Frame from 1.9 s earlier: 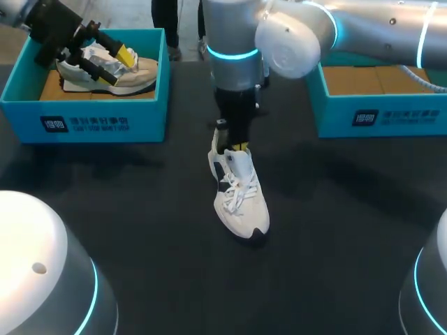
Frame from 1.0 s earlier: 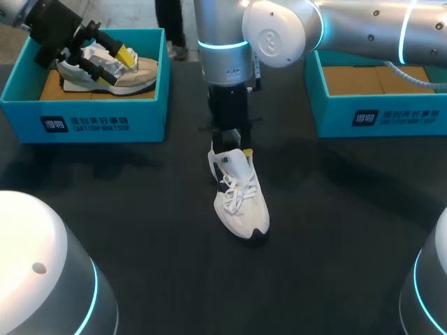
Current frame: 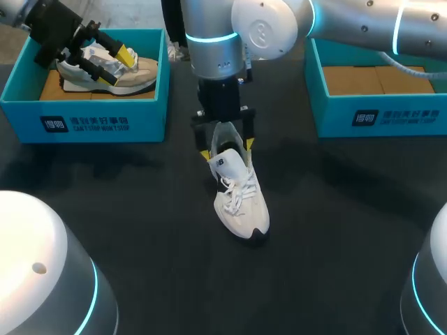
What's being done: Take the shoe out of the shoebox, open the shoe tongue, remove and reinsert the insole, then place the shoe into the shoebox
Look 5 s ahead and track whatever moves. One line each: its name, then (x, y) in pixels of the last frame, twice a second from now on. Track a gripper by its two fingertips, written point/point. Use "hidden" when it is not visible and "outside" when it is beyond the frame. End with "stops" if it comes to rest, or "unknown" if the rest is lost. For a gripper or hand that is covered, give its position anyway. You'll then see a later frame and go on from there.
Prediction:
robot's right gripper: (210, 159)/(244, 150) (204, 150)/(241, 137) (217, 166)/(236, 161) (225, 171)/(242, 167) (232, 165)/(247, 161) (227, 164)/(243, 159) (235, 162)/(241, 160) (220, 145)/(233, 138) (208, 137)/(216, 126) (213, 142)/(215, 116) (214, 141)/(212, 113)

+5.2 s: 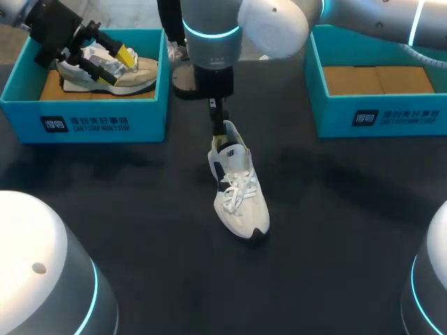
white sneaker with black toe tip: (239, 183) (239, 183) (239, 183) (239, 183) (239, 174) (240, 154) (248, 141) (256, 128) (273, 112) (318, 94) (340, 85)
robot's right gripper: (220, 136)/(216, 108) (225, 137)/(219, 110) (227, 145)/(222, 119) (227, 147)/(223, 128) (226, 139)/(226, 136) (232, 115)/(232, 112) (240, 78)/(240, 74) (243, 73)/(242, 69) (263, 65)/(263, 61) (299, 51)/(299, 47) (320, 44)/(319, 40)

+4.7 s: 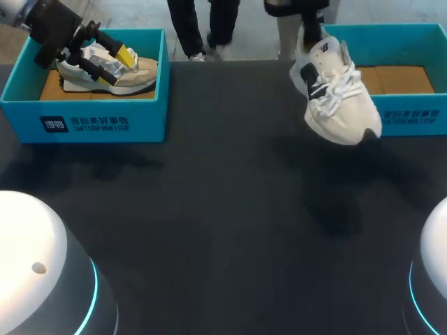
white sneaker with black toe tip: (335, 88) (344, 82) (343, 82) (349, 78) (386, 67) (415, 71) (426, 69) (428, 68) (437, 68) (437, 75) (424, 64)
robot's right gripper: (310, 47)/(309, 43) (319, 43)/(318, 40) (319, 43)/(318, 39) (325, 38)/(324, 34) (369, 27)/(368, 23) (405, 31)/(405, 28) (416, 33)/(416, 29) (417, 33)/(416, 29) (429, 36)/(429, 32) outside outside

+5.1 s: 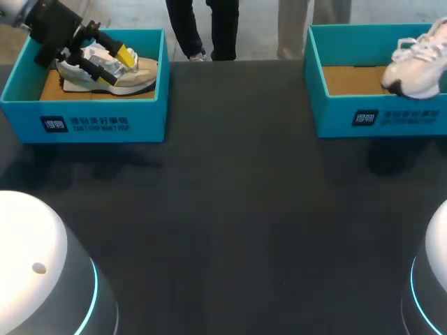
white sneaker with black toe tip: (421, 61) (408, 44) (403, 45) (404, 47) (404, 47) (403, 47) (401, 47) (399, 51) (399, 51) (400, 52) (397, 59)

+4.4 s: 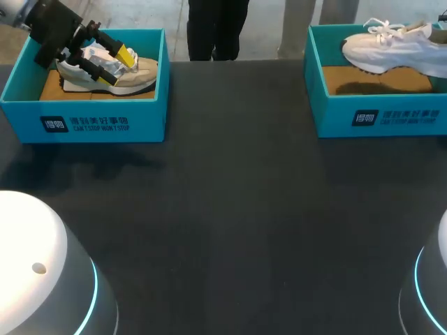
white sneaker with black toe tip: (400, 50) (398, 57) (396, 64) (393, 71) (392, 77) (392, 79) (395, 74) (396, 69) (395, 73) (394, 79) (393, 85)
robot's right gripper: outside outside outside outside outside (446, 84)/outside outside outside outside outside outside

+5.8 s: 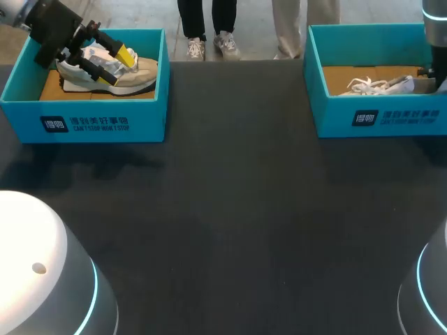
robot's left gripper: (131, 65)/(116, 82) (131, 65)/(116, 82) (131, 65)/(116, 82) (131, 65)/(116, 82) (131, 65)/(116, 82) (131, 69)/(115, 82) (119, 63)/(96, 73) (91, 56)/(64, 63) (64, 49)/(35, 52) (57, 41)/(28, 40) (59, 42)/(30, 40)
robot's right gripper: (446, 98)/outside (442, 99)/outside (443, 82)/outside (439, 65)/outside (430, 69)/outside stops

